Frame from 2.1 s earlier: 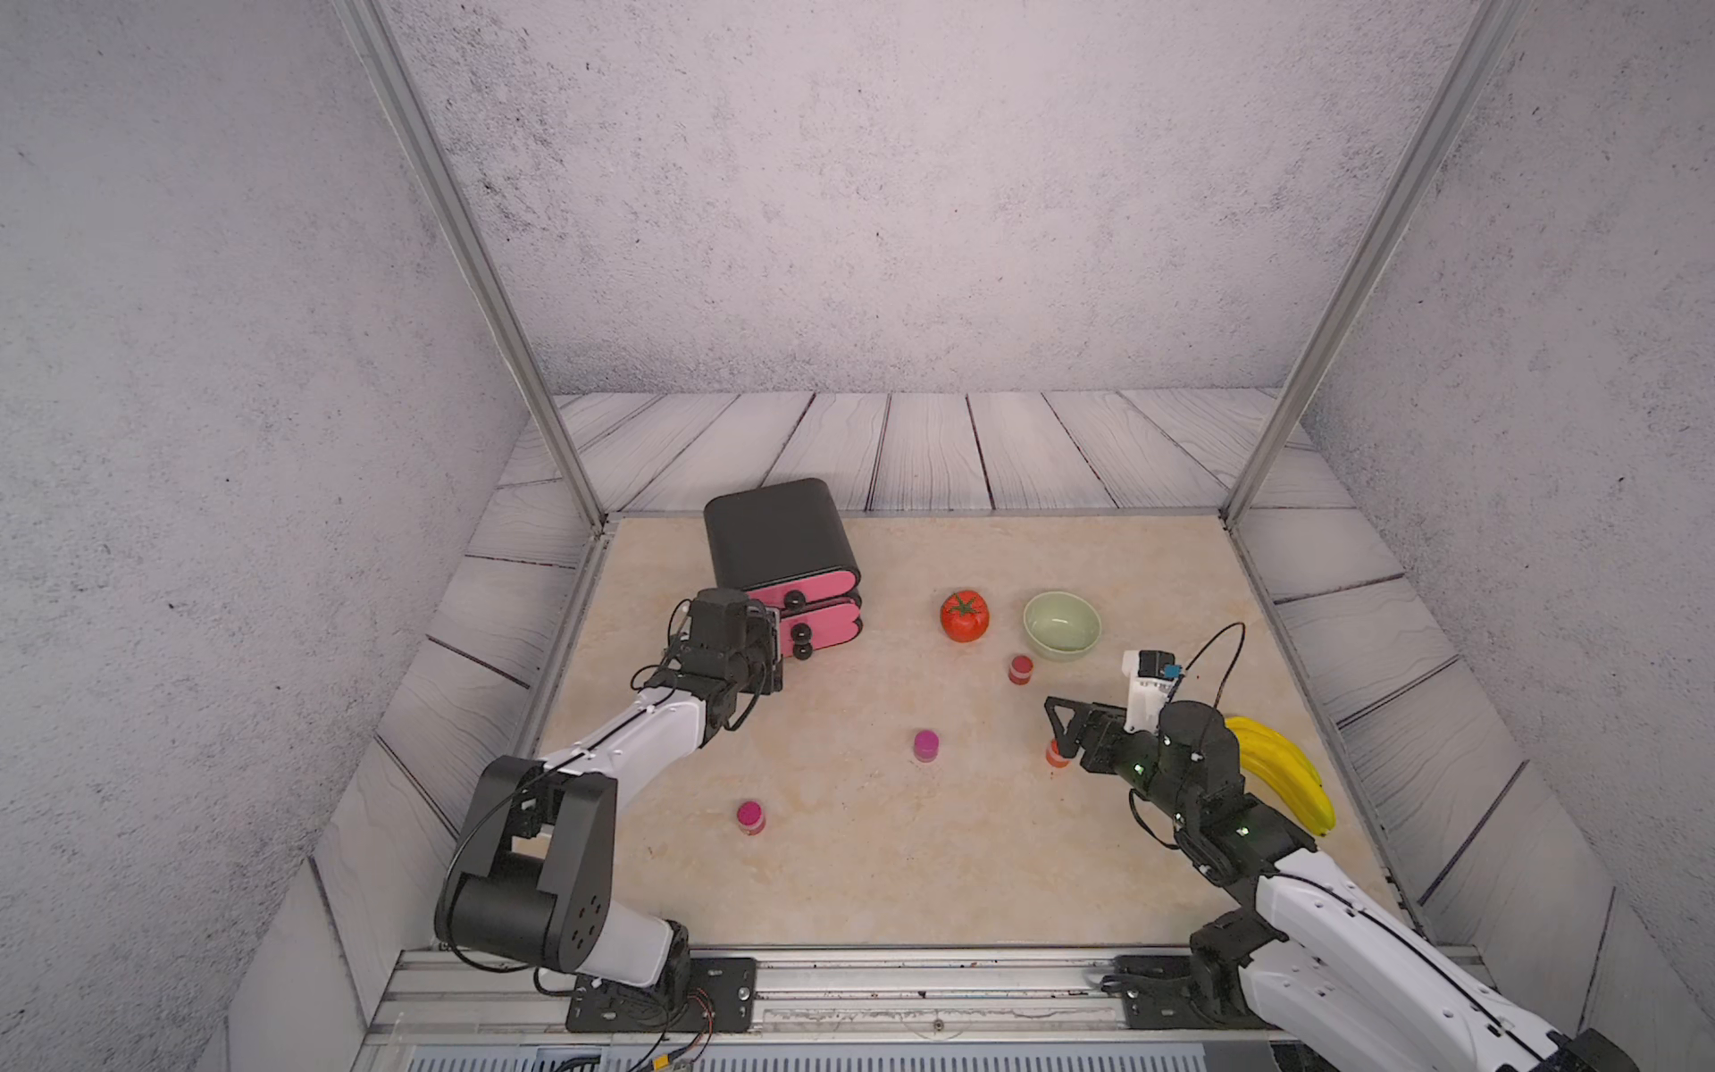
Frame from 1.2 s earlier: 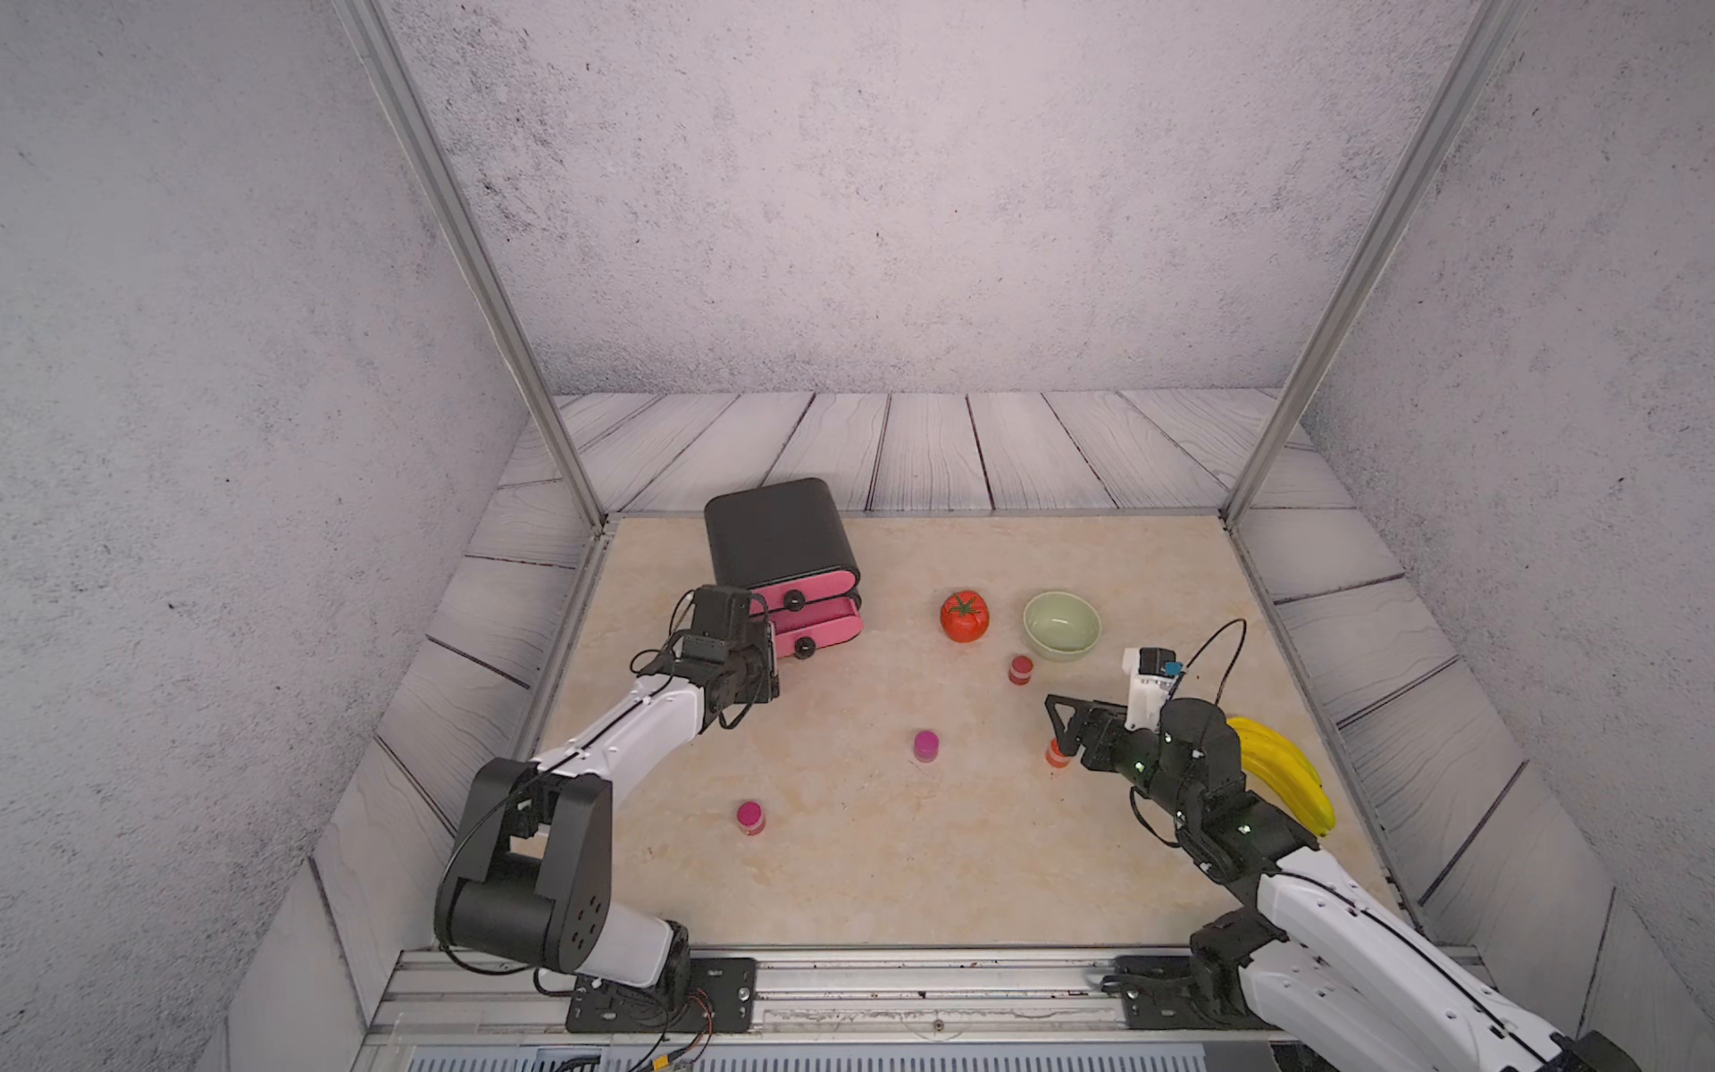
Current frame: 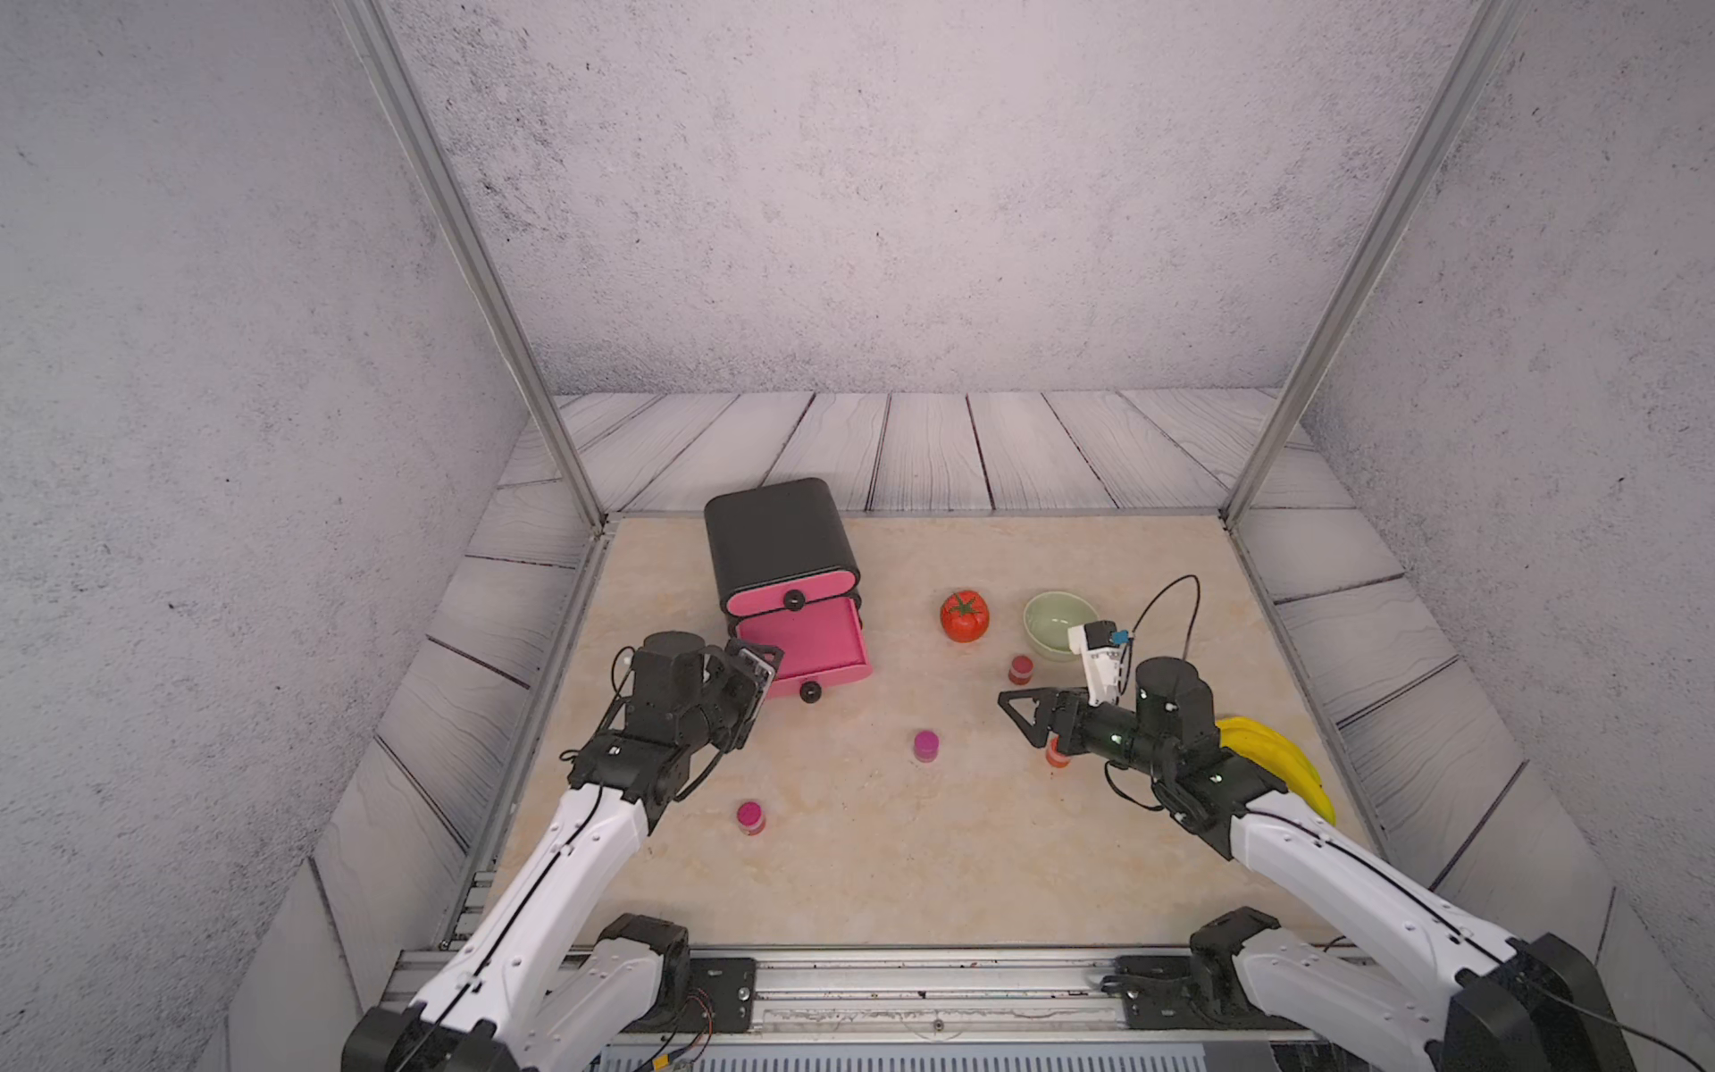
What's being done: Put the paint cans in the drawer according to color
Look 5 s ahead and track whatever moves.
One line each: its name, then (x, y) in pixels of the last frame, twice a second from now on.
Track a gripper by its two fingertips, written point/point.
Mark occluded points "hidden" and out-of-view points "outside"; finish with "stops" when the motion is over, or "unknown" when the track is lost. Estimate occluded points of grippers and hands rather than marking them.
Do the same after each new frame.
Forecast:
purple paint can: (925, 745) (925, 745) hidden hidden hidden hidden hidden (831, 643) stops
robot's left gripper: (760, 697)/(780, 652) (698, 769)/(754, 738) (684, 779)/(736, 738) (677, 767)/(731, 729) (676, 761)/(731, 723) (676, 758)/(732, 721) (685, 764)/(740, 726) (707, 799)/(754, 758) (717, 828)/(771, 806) (741, 819)/(777, 807) (749, 823)/(780, 812)
robot's right gripper: (999, 699)/(1032, 698) (931, 767)/(973, 737) (905, 762)/(943, 730) (911, 758)/(931, 740) (911, 730)/(929, 717) (828, 631)/(847, 620) (810, 639)/(839, 624) (896, 665)/(928, 646) (986, 730)/(1022, 716) stops

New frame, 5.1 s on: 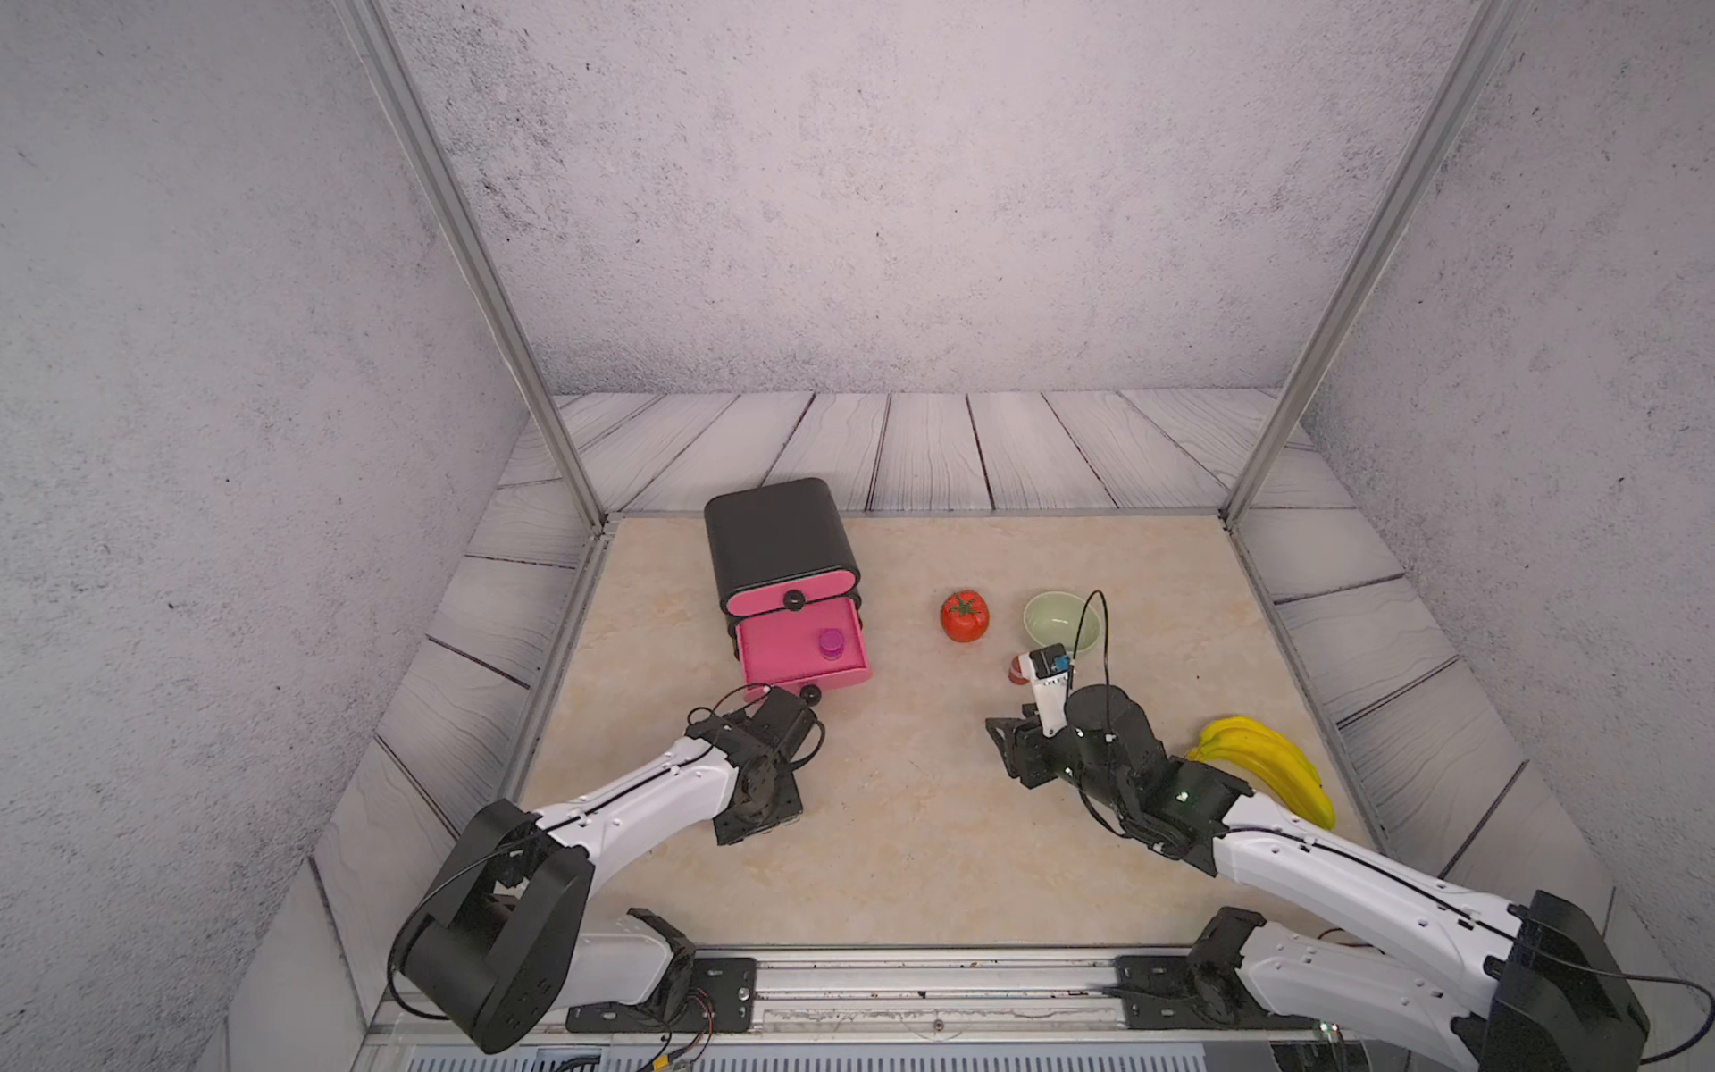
pink drawer with black knob: (801, 651) (801, 651) (801, 651) (801, 651) (801, 651) (803, 646) (806, 639) (801, 618) (793, 597) stops
robot's left gripper: (750, 825)/(781, 813) (757, 786)/(782, 778) (764, 661)/(787, 652) (764, 645)/(796, 632) (789, 685)/(813, 669) (806, 729)/(819, 708) (812, 694)/(818, 678) (793, 649)/(799, 633) (770, 610)/(776, 590) (776, 659)/(777, 656) (770, 628)/(772, 621)

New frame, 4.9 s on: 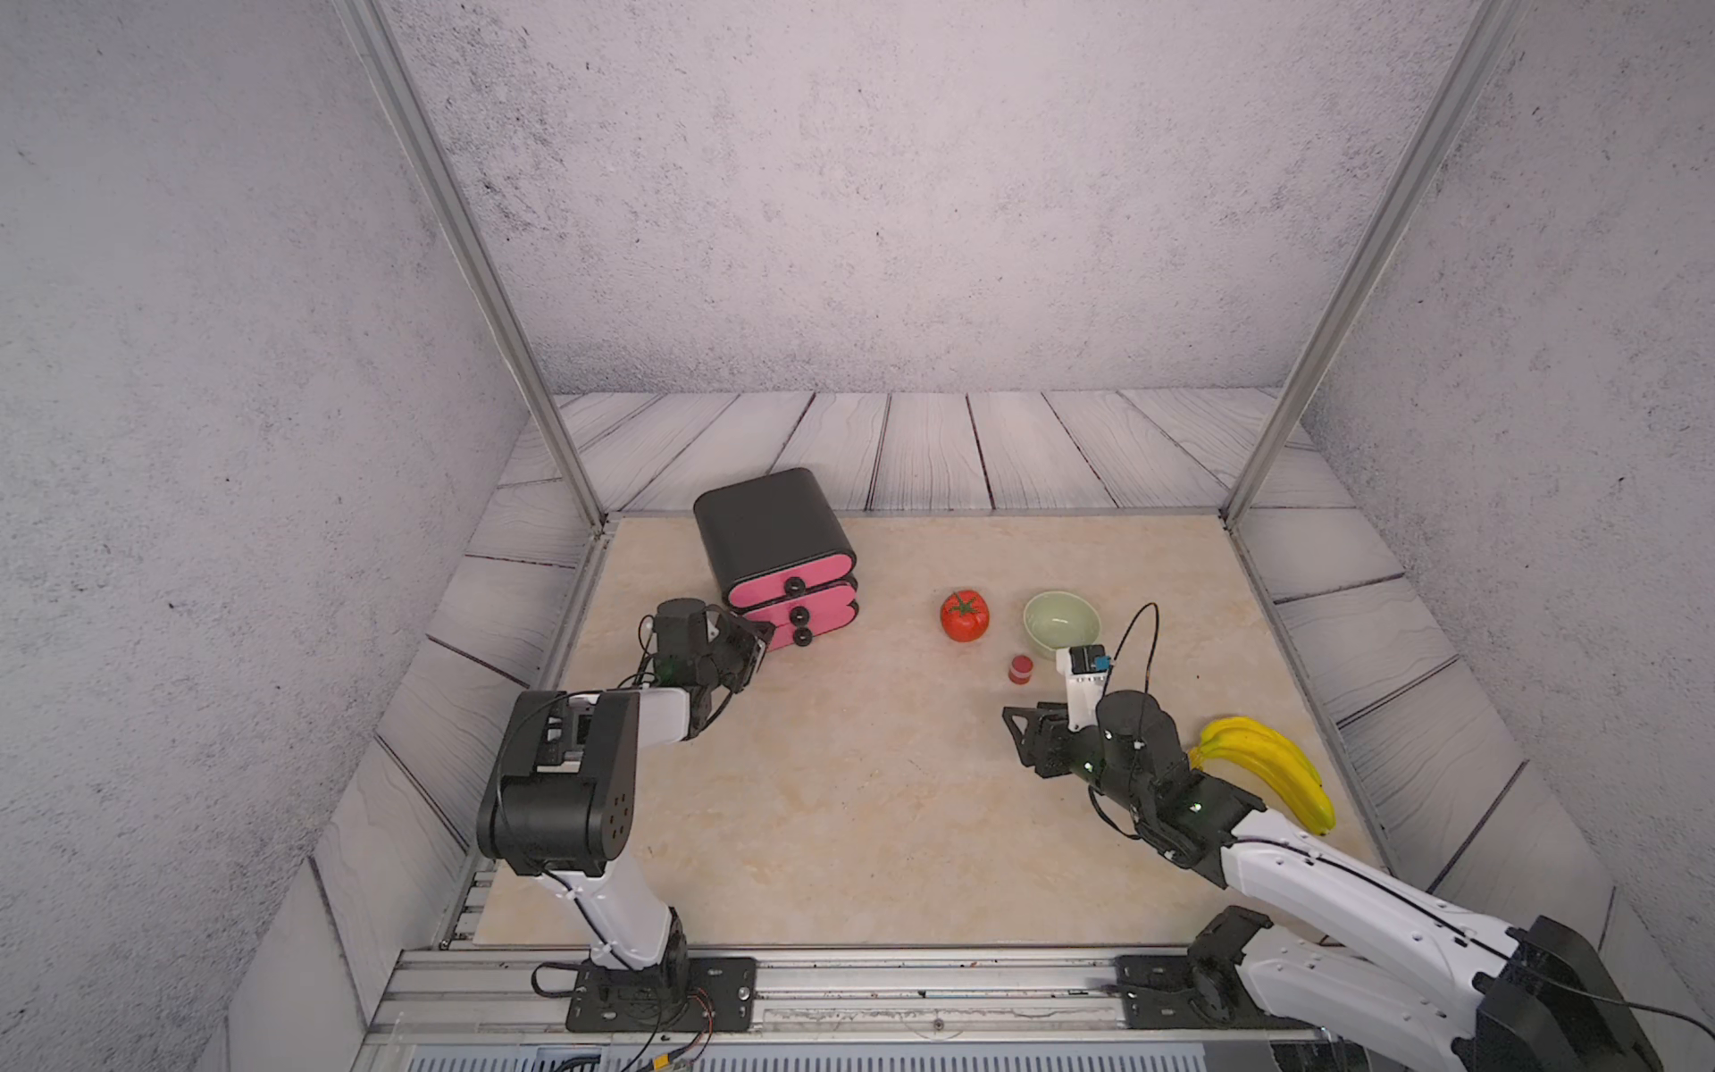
pink drawer with black knob: (793, 611) (790, 608) (790, 608) (790, 608) (790, 608) (790, 608) (793, 614) (809, 641) stops
robot's left gripper: (771, 631)/(773, 625) (767, 633)/(771, 621) (699, 687)/(745, 661) (652, 733)/(719, 700) (638, 730)/(711, 703) (639, 729)/(714, 706) (642, 725)/(718, 704) (647, 722)/(723, 700) (715, 697)/(777, 682) (857, 701)/(907, 693) (949, 683)/(1004, 703)
robot's right gripper: (1005, 711)/(1039, 708) (1001, 708)/(1036, 705) (884, 659)/(902, 668) (815, 638)/(832, 654) (790, 628)/(805, 647) (789, 621)/(800, 641) (793, 626)/(800, 639) (831, 679)/(840, 698) (860, 700)/(883, 727) (1030, 684)/(1075, 683) (1138, 719)/(1185, 739)

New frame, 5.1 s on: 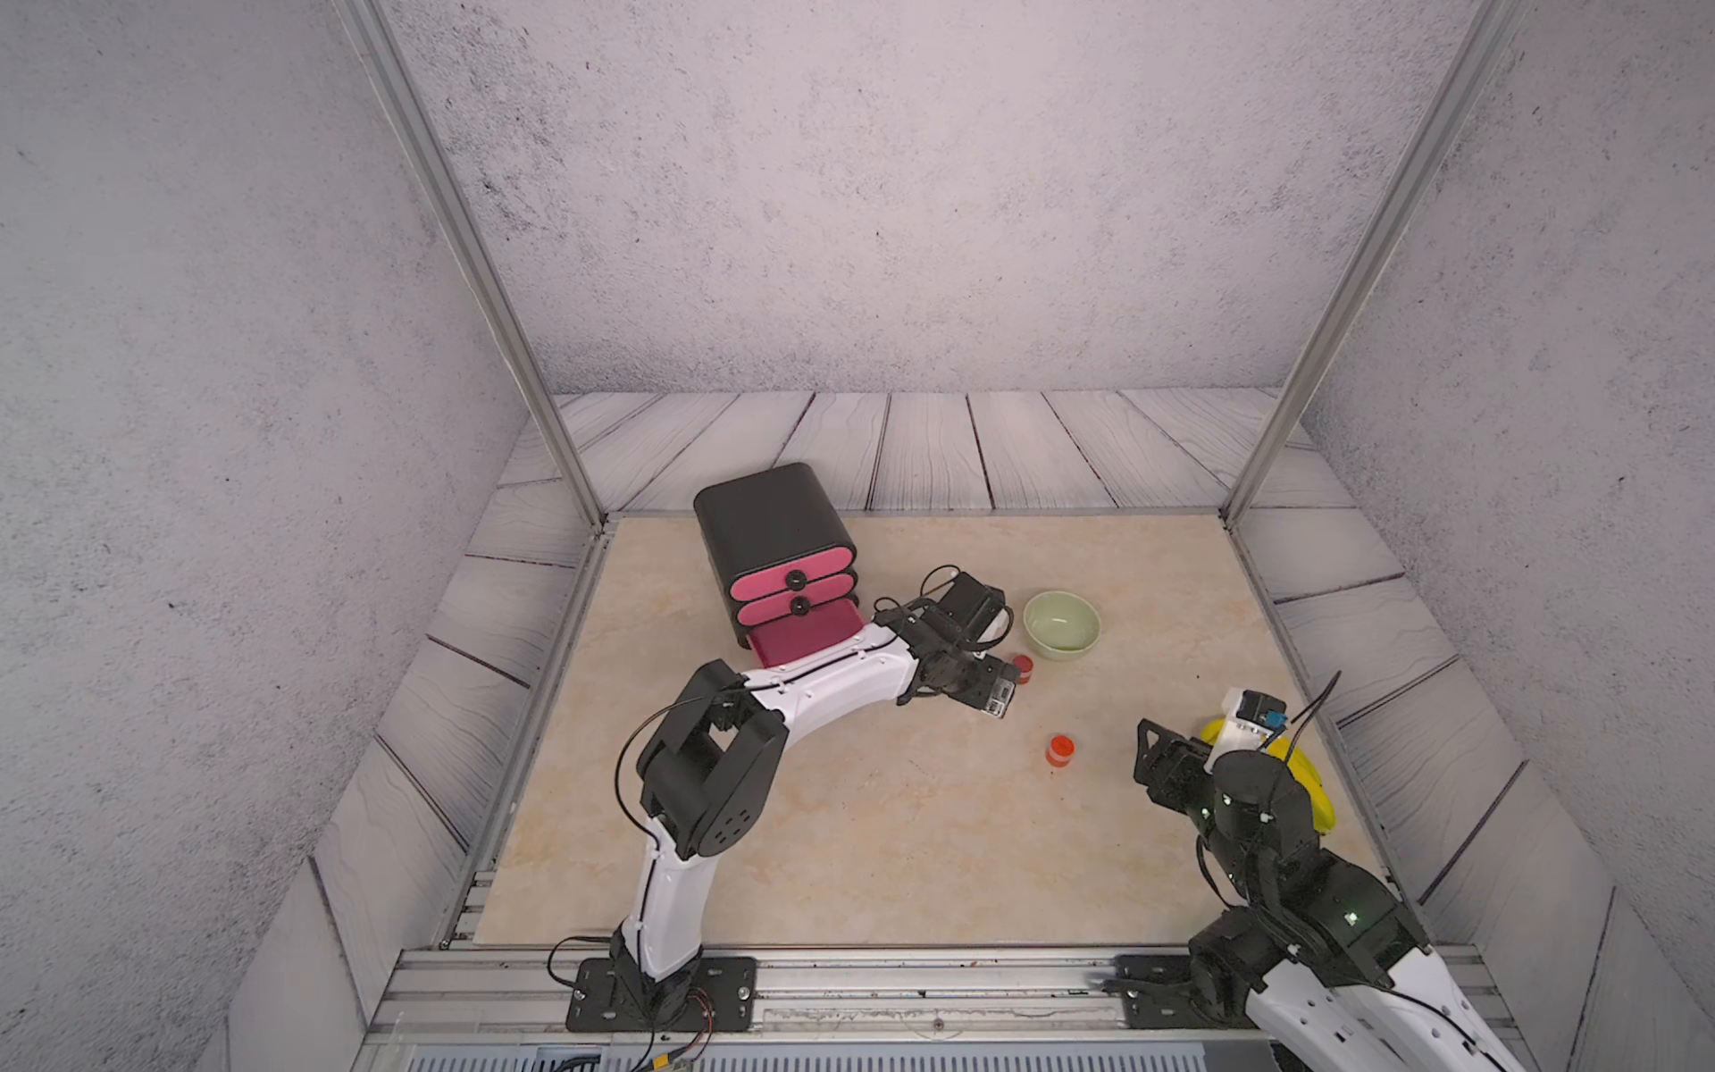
dark red paint can: (1021, 667) hidden hidden hidden hidden hidden hidden hidden (788, 675) stops
robot's left gripper: (960, 675)/(1014, 697) (1003, 667)/(1045, 691) (1021, 663)/(1047, 679) (1024, 665)/(1042, 677) (964, 653)/(985, 665) (783, 661)/(806, 664) (774, 661)/(811, 662) (765, 646)/(816, 638) (692, 715)/(761, 698) stops
robot's right gripper: (1140, 724)/(1188, 743) (1155, 735)/(1206, 754) (1155, 737)/(1207, 754) (1161, 736)/(1214, 754) (1144, 726)/(1193, 741) (1092, 712)/(1137, 723) (1094, 714)/(1139, 725) (1041, 732)/(1087, 733) (1041, 768)/(1094, 769) (1031, 755)/(1079, 755) (1044, 751)/(1066, 751)

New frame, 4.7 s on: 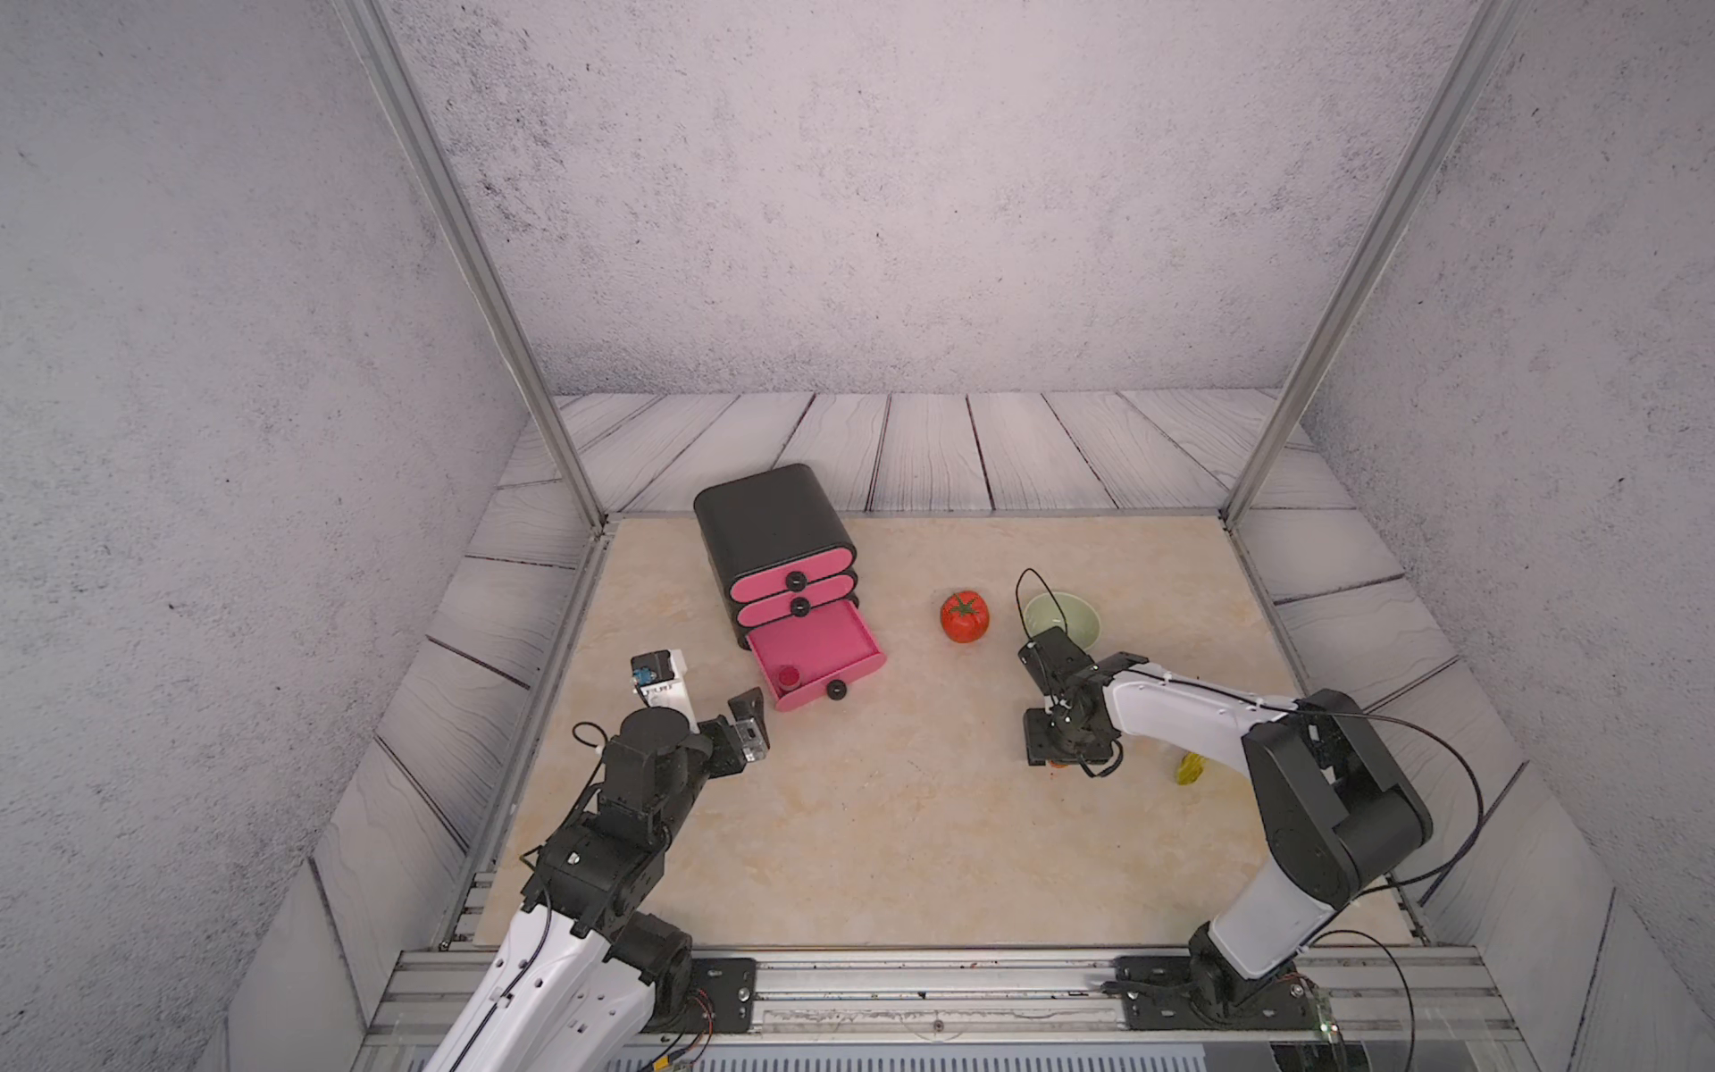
orange-red paint can: (1056, 758) hidden hidden hidden (836, 651) (836, 651) hidden hidden hidden hidden hidden
robot's left gripper: (690, 709)/(759, 693) (683, 703)/(754, 686) (644, 692)/(718, 673) (646, 703)/(723, 686) (651, 700)/(729, 689) (750, 697)/(804, 686) (824, 709)/(863, 706) (846, 700)/(872, 721) (840, 694)/(864, 729) (817, 645)/(837, 675) (811, 619)/(829, 644)
robot's right gripper: (1034, 752)/(1073, 752) (1035, 746)/(1058, 746) (896, 648)/(913, 650) (835, 630)/(854, 630) (817, 640)/(850, 636) (954, 666)/(987, 657) (1045, 700)/(1079, 700) (1081, 698)/(1116, 702) stops

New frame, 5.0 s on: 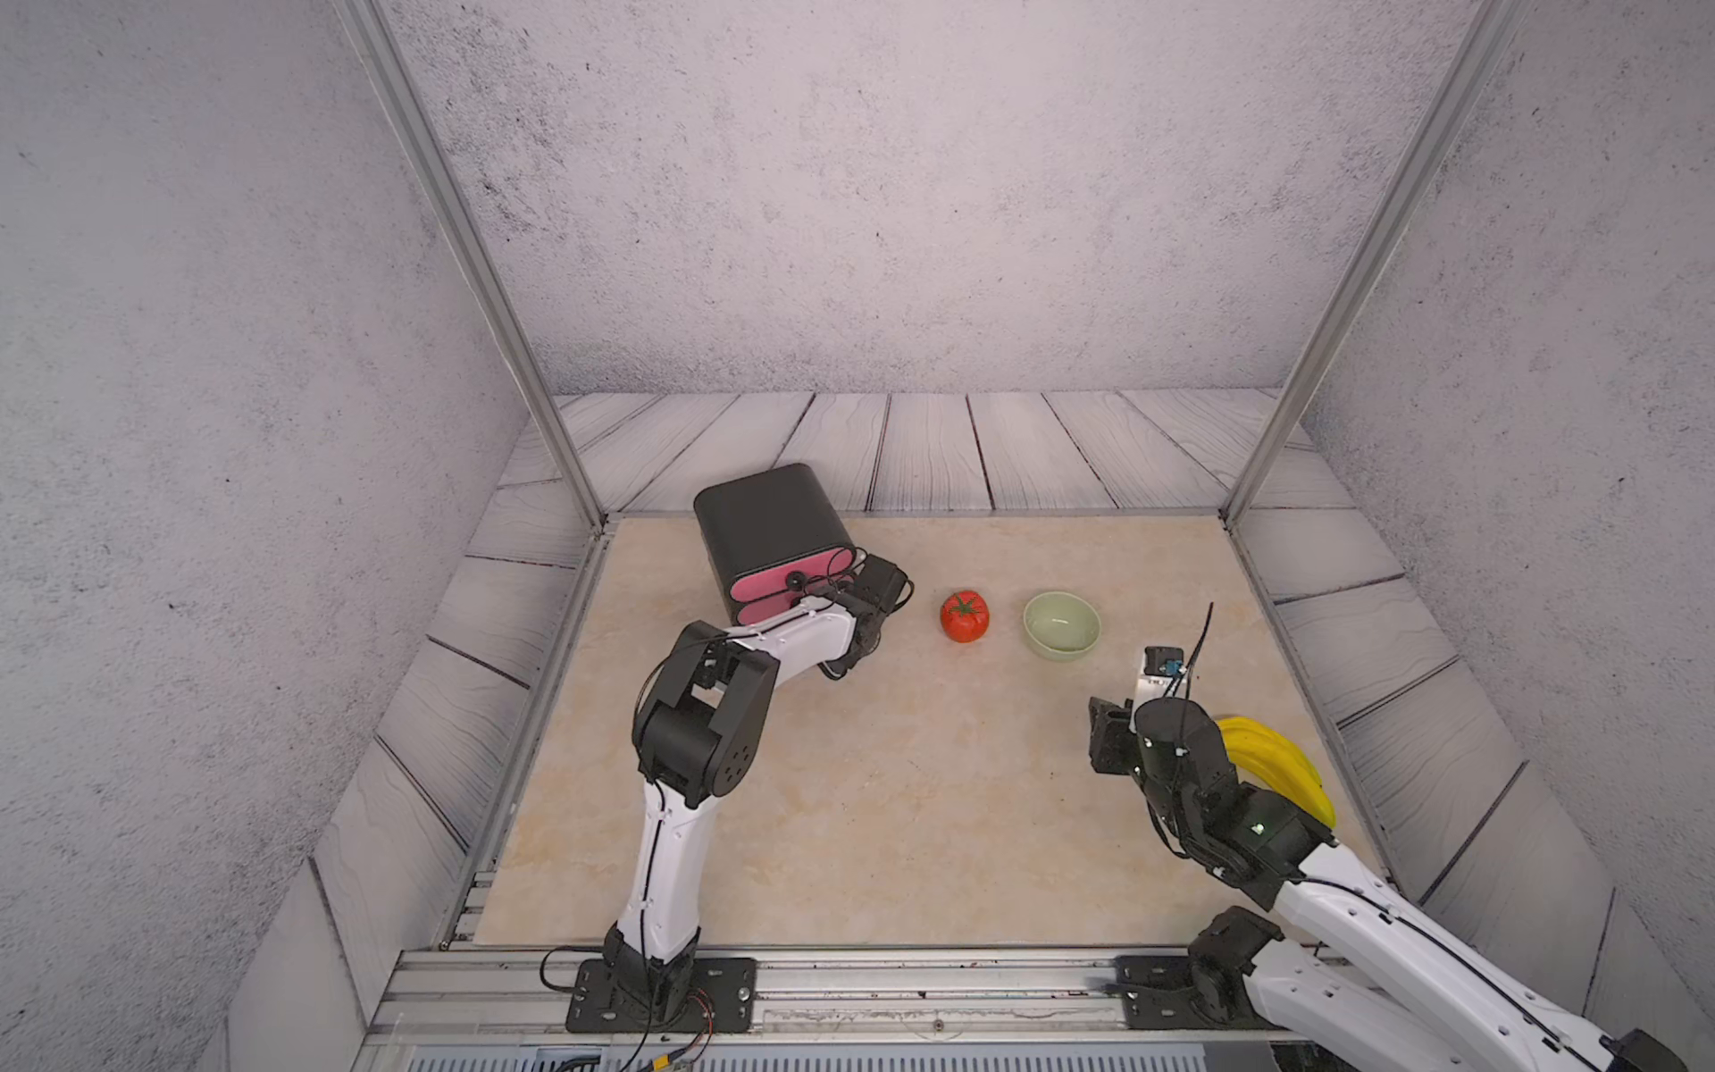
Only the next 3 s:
robot's left gripper: (811, 619)/(829, 645) (829, 646)/(844, 669) (819, 648)/(822, 653) (808, 636)/(814, 647) (827, 640)/(846, 668) (727, 676)/(803, 692) (633, 701)/(706, 689)
robot's right gripper: (1092, 701)/(1127, 704) (1096, 699)/(1131, 702) (1098, 699)/(1133, 703) (1099, 704)/(1134, 707) (1106, 701)/(1151, 703) (1158, 683)/(1237, 708) (1131, 682)/(1201, 693)

